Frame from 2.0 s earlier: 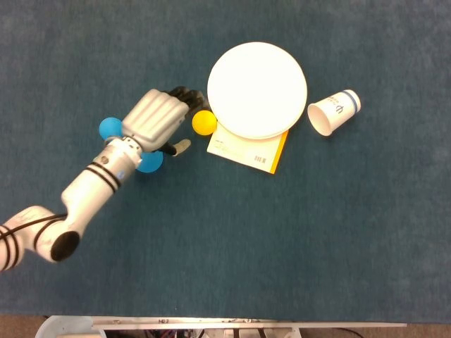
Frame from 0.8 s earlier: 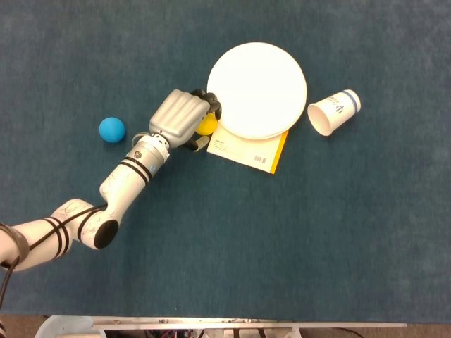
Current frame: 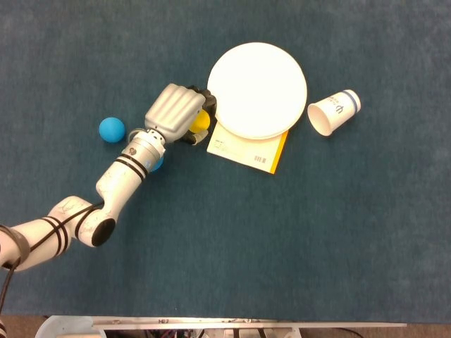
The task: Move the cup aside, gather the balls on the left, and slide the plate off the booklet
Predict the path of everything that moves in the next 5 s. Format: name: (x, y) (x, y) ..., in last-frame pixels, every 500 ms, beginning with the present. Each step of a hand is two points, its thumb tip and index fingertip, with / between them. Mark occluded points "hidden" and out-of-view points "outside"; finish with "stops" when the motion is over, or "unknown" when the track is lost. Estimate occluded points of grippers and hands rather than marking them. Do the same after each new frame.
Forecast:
yellow ball: (198, 121) (192, 121) (185, 118) (185, 118) (185, 118) (185, 118) (183, 118) (165, 126) (149, 131) (141, 130) hidden
left robot hand: (206, 132)/(213, 118) (184, 125)/(190, 109) (159, 111)/(166, 95) (183, 123)/(195, 100) (193, 130)/(206, 103) (192, 132)/(205, 107) (190, 132)/(197, 114) (186, 129)/(192, 115) (177, 125)/(182, 113) (167, 119)/(174, 103) (166, 141)/(185, 105)

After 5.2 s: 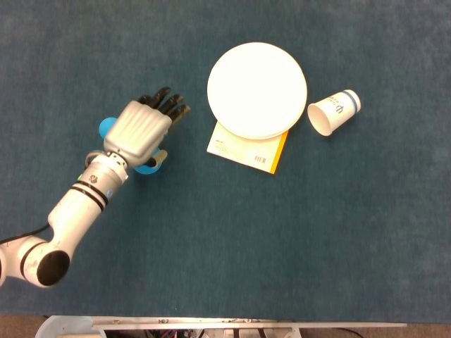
large blue ball: (147, 158) (147, 158) (143, 155) (136, 154) stops
left robot hand: (166, 152)/(189, 108) (166, 167)/(192, 118) (157, 156)/(180, 110) (144, 147)/(166, 96) (135, 125)/(148, 82) (99, 118)/(105, 76) (53, 131)/(54, 87) (33, 146)/(33, 102) (32, 155)/(33, 111) (24, 159)/(24, 116) (19, 160)/(18, 116)
right robot hand: outside outside outside outside outside outside (405, 152)/(376, 107) (358, 157)/(316, 118) (310, 166)/(255, 129) (276, 164)/(220, 130) (265, 160)/(211, 127)

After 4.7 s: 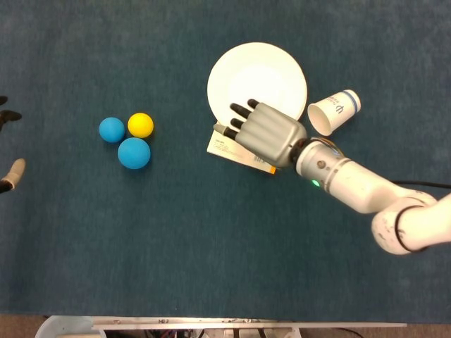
white plate: (257, 91) (257, 91) (257, 91) (258, 92) (259, 103) (259, 106) (259, 106) (262, 115) (270, 132) (272, 135) (272, 135)
white paper cup: (334, 112) (334, 112) (334, 112) (334, 112) (340, 111) (349, 117) (351, 121) stops
left robot hand: (22, 160)/(21, 116) (17, 160)/(16, 116) (16, 161)/(14, 117) (18, 162)/(17, 118) (23, 163)/(22, 119) (22, 164)/(20, 120) (15, 166)/(14, 123) (18, 166)/(17, 123) (22, 166)/(21, 124) (18, 166)/(16, 123) (12, 167)/(9, 123)
right robot hand: (268, 161)/(214, 127) (262, 160)/(208, 128) (271, 159)/(218, 127) (298, 159)/(248, 125) (324, 158)/(275, 121) (313, 159)/(265, 120) (300, 168)/(251, 131) (315, 171)/(267, 135) (346, 168)/(298, 129) (321, 162)/(271, 122) (284, 161)/(229, 121)

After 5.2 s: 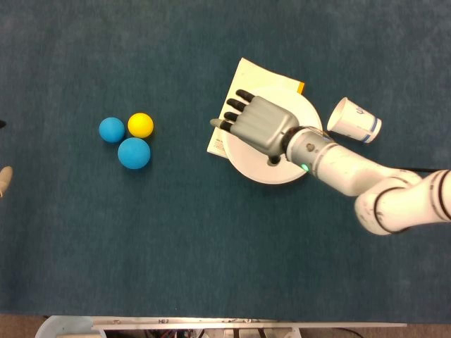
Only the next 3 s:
white plate: (272, 135) (272, 135) (273, 136) (295, 138) (307, 139) stops
yellow booklet: (256, 117) (256, 117) (258, 117) (279, 120) (290, 122) stops
white paper cup: (354, 121) (354, 121) (354, 121) (372, 118) (382, 118) stops
left robot hand: (9, 168)/(6, 124) (2, 169)/(0, 125) outside (2, 170)/(0, 125) (4, 166)/(0, 122) (3, 155)/(0, 111) (18, 154)/(18, 111)
right robot hand: (269, 163)/(211, 122) (253, 161)/(201, 118) (251, 161)/(202, 117) (269, 162)/(221, 118) (268, 156)/(221, 108) (309, 115)/(266, 50) (401, 94)/(388, 15)

